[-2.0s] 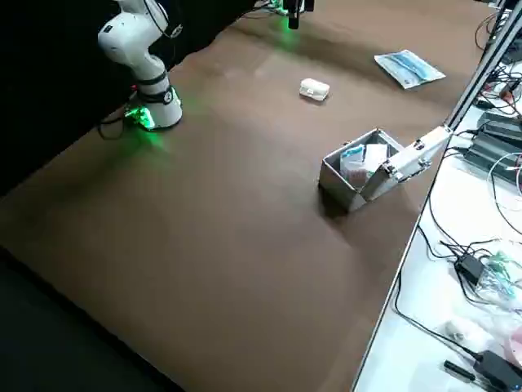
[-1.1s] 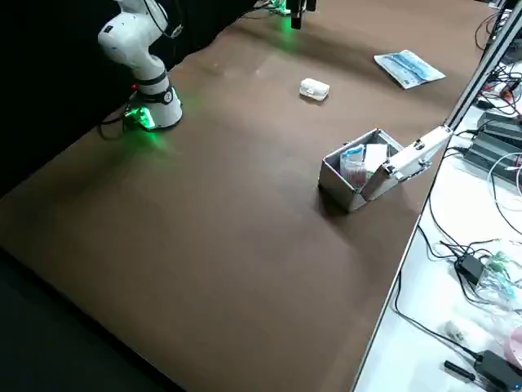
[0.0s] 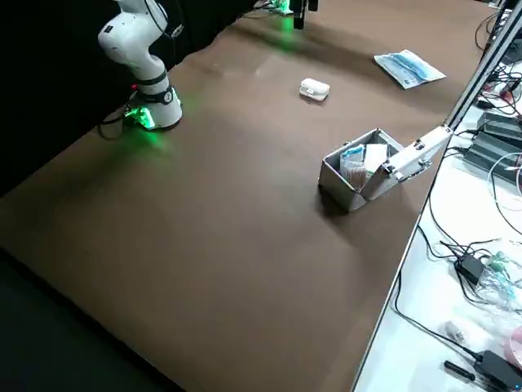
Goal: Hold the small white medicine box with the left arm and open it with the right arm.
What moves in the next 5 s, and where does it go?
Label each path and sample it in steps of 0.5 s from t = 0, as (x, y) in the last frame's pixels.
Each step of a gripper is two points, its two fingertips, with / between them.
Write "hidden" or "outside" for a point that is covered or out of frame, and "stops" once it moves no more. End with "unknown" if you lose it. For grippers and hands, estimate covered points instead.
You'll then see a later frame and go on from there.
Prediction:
left gripper: (299, 29)/(312, 11) (299, 29)/(312, 11) (299, 29)/(312, 11) (299, 29)/(312, 11) (299, 29)/(313, 11) (299, 30)/(313, 12) (300, 43)/(313, 25) (303, 73)/(315, 55) (305, 86)/(317, 67) (306, 94)/(318, 76) (308, 102)/(319, 85)
right gripper: outside outside outside (381, 5)/(396, 16) (377, 11)/(392, 26) (368, 23)/(383, 40) (356, 34)/(371, 52) (344, 42)/(360, 59) (335, 53)/(351, 70) (327, 65)/(342, 82) (319, 76)/(334, 94)

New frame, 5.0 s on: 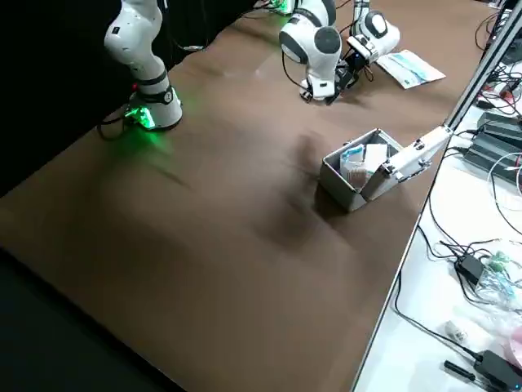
left gripper: (308, 102)/(319, 85) (305, 102)/(315, 86) (303, 104)/(313, 88) (302, 104)/(312, 89) (303, 104)/(312, 91) (304, 103)/(312, 92) (305, 100)/(311, 93) (306, 97)/(311, 91) (308, 92)/(312, 88) (310, 87)/(314, 83) (311, 83)/(315, 79)

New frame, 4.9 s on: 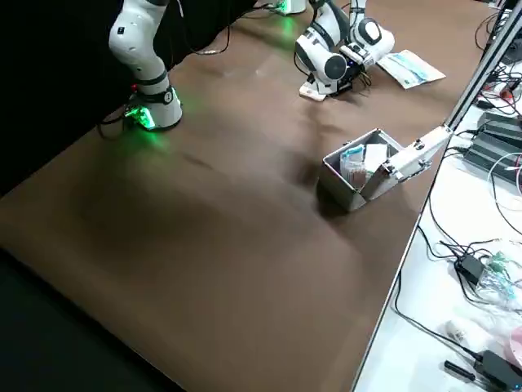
left gripper: (311, 82)/(315, 79) (311, 83)/(315, 80) (312, 84)/(316, 81) (312, 86)/(316, 82) (313, 87)/(317, 83) (313, 88)/(317, 84) (316, 88)/(320, 84) (321, 85)/(325, 81) (327, 83)/(331, 79) (328, 76)/(332, 72) (325, 66)/(330, 62)
right gripper: (312, 83)/(325, 96) (312, 82)/(326, 96) (323, 75)/(338, 90) (348, 60)/(364, 74) (366, 42)/(383, 57) (379, 23)/(395, 40) (387, 12)/(403, 29) outside outside outside outside

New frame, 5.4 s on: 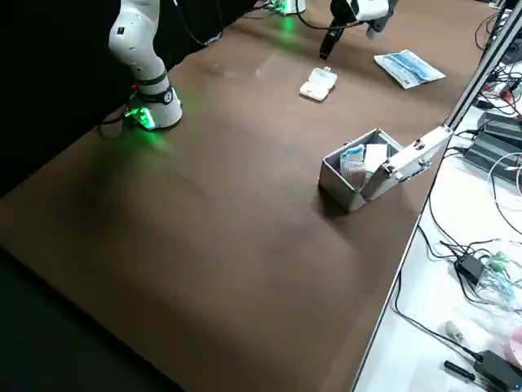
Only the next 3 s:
left gripper: (323, 59)/(328, 54) (310, 50)/(321, 37) (298, 41)/(315, 19) (290, 35)/(308, 13) (283, 29)/(301, 9) (281, 30)/(300, 11) (281, 33)/(300, 16)

